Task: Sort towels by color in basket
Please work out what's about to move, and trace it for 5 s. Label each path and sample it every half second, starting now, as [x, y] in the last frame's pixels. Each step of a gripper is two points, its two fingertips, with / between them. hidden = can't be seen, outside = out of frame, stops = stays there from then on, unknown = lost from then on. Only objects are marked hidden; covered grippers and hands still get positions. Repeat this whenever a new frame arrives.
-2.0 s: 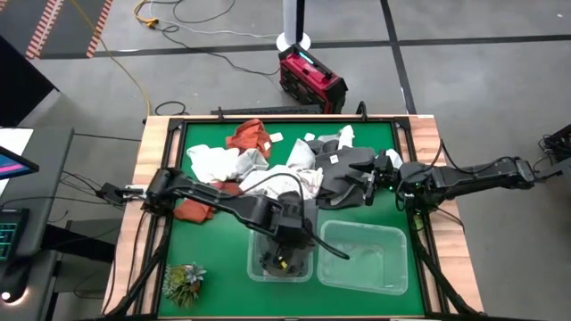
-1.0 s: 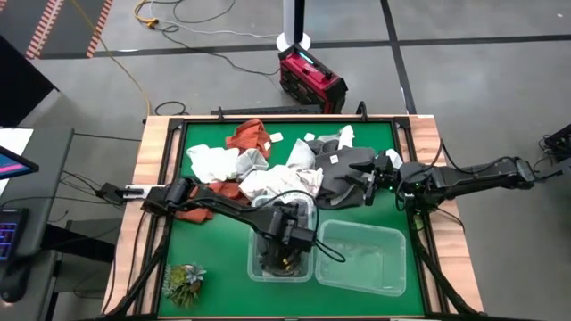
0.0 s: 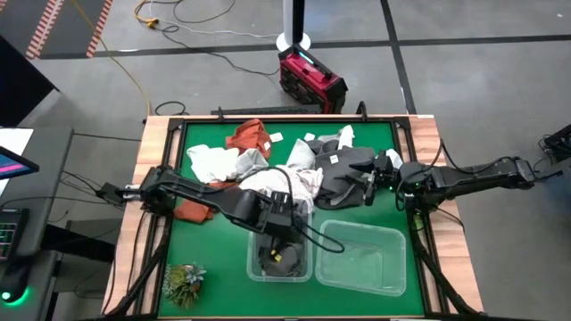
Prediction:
clear plastic bin: [281, 239] [281, 239] [277, 239] [277, 239] [273, 240] stops
robot's left gripper: [288, 222]/[285, 237] [287, 222]/[284, 236] [291, 229]/[287, 243] [292, 219]/[284, 232] [286, 228]/[277, 238] [295, 224]/[286, 235] [280, 236]/[271, 247] [294, 225]/[287, 239] [286, 231]/[280, 245] [290, 197]/[287, 212] [275, 189]/[272, 203]

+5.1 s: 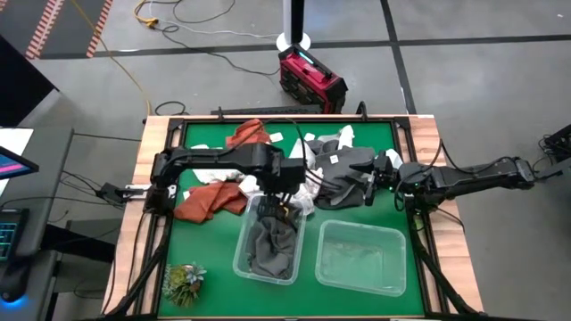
dark gray towel: [273, 243] [280, 243] [286, 244] [289, 249] [288, 257] [287, 263] stops
clear plastic bin: [269, 242] [277, 241] [284, 241] [287, 246] [287, 256] [287, 263] stops
white plaid towel: [281, 185] [281, 185] [281, 185] [281, 185] [282, 186] [283, 187] [283, 187] [284, 188] [290, 187] [297, 181] [299, 183]
robot's left gripper: [276, 189]/[274, 203] [271, 199]/[270, 204] [275, 202]/[275, 206] [272, 215]/[272, 220] [273, 222]/[272, 227] [281, 216]/[279, 228] [267, 185]/[265, 195] [269, 186]/[267, 193] [284, 179]/[284, 179] [306, 178]/[306, 178] [309, 177]/[309, 177]
robot's right gripper: [346, 176]/[350, 166] [346, 176]/[350, 166] [346, 176]/[350, 167] [346, 176]/[350, 167] [346, 176]/[350, 167] [346, 176]/[350, 167] [346, 177]/[350, 167] [346, 177]/[350, 167] [344, 182]/[347, 170] [324, 190]/[327, 173] [304, 183]/[308, 165]

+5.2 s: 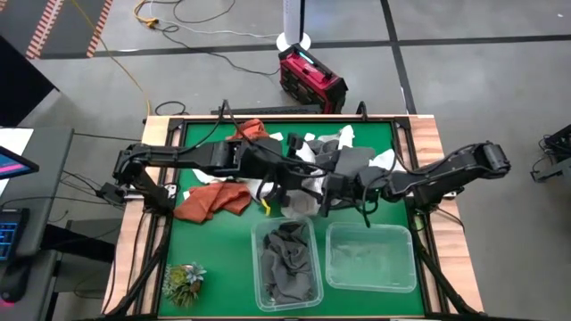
white plaid towel: [300, 184] [314, 189] [316, 190] [343, 184] [387, 197] [425, 212] [400, 224] [377, 236] [376, 247] [372, 256] [363, 247]
robot's left gripper: [318, 172]/[318, 172] [333, 157]/[333, 157] [324, 150]/[325, 158] [288, 163]/[288, 177] [281, 155]/[281, 168] [277, 133]/[278, 146] [278, 133]/[279, 145] [271, 138]/[273, 150] stops
robot's right gripper: [298, 185]/[302, 167] [299, 180]/[302, 165] [301, 175]/[302, 174] [335, 166]/[336, 164] [389, 199]/[388, 197] [449, 219]/[447, 217] [401, 228]/[399, 225] [353, 239]/[353, 237] [375, 236]/[376, 235] [356, 262]/[356, 261] [340, 232]/[341, 230]

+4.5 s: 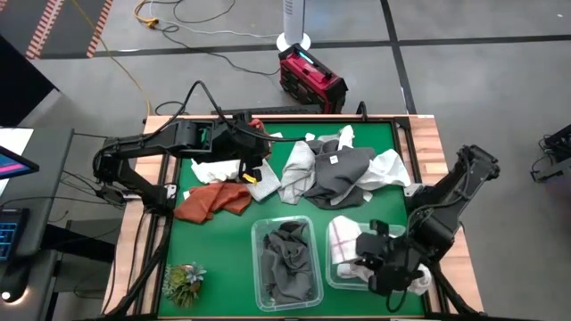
white plaid towel: [372, 256] [363, 247] [356, 243] [359, 250] [360, 250] [362, 253] stops
robot's right gripper: [356, 262]/[356, 261] [340, 232]/[341, 230] [331, 225]/[331, 223] [350, 250]/[351, 249] [367, 254]/[368, 252] [368, 261]/[368, 259] [374, 266]/[372, 264] [369, 260]/[368, 258] [366, 249]/[365, 249] [370, 249]/[369, 249] [365, 255]/[362, 253]

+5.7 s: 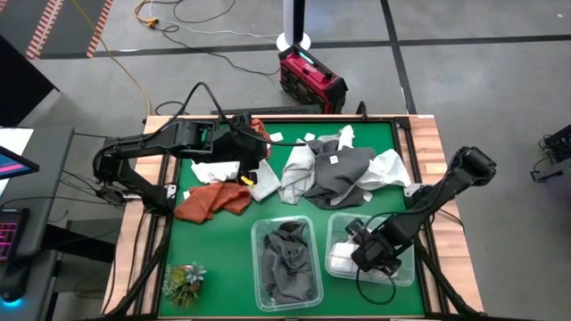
plain white towel: [213, 163] [213, 163] [213, 163] [213, 163] [213, 163] [213, 163] [213, 163] [215, 165] [231, 164] [262, 161] [287, 159]
light gray towel: [258, 175] [258, 175] [258, 175] [258, 175] [258, 175] [258, 175] [258, 175] [258, 175] [260, 177] [267, 180] [274, 182]
robot's left gripper: [266, 143]/[266, 155] [266, 143]/[266, 155] [265, 148]/[267, 160] [287, 179]/[286, 190] [289, 190]/[288, 201] [248, 162]/[252, 172] [226, 166]/[230, 175] [224, 173]/[227, 181] [238, 170]/[238, 170] [286, 141]/[286, 141] [309, 147]/[309, 147]
robot's right gripper: [369, 257]/[360, 247] [379, 247]/[370, 234] [364, 202]/[363, 188] [365, 174]/[369, 161] [348, 168]/[353, 155] [341, 161]/[348, 149] [356, 156]/[364, 144] [355, 159]/[362, 146] [351, 162]/[358, 149] [329, 162]/[336, 148] [310, 155]/[318, 140]

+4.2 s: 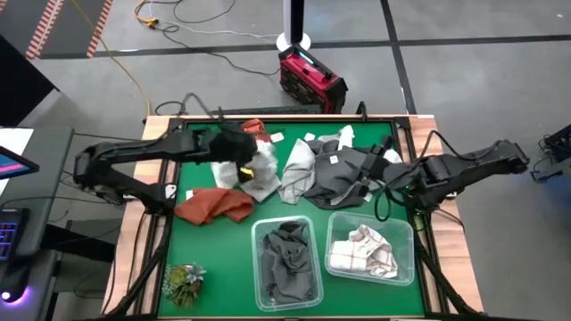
plain white towel: [242, 163] [275, 160] [291, 159] [305, 165] [332, 177] [359, 188] [373, 206] [370, 233] [368, 253] [361, 250] [358, 250]
light gray towel: [261, 178] [271, 181] stops
robot's left gripper: [260, 152]/[260, 152] [296, 145]/[296, 145] [315, 149]/[315, 149] [317, 148]/[317, 148] [307, 126]/[308, 132] [290, 144]/[289, 160] [284, 143]/[285, 157] [282, 141]/[283, 155] [278, 141]/[279, 154] [277, 143]/[277, 156] [275, 145]/[275, 158]
robot's right gripper: [344, 162]/[351, 149] [321, 154]/[329, 140] [306, 150]/[313, 135] [297, 151]/[300, 142] [321, 145]/[321, 145] [361, 165]/[361, 164] [396, 220]/[394, 219] [379, 236]/[379, 236] [381, 258]/[381, 258] [378, 253]/[378, 253] [365, 247]/[364, 247]

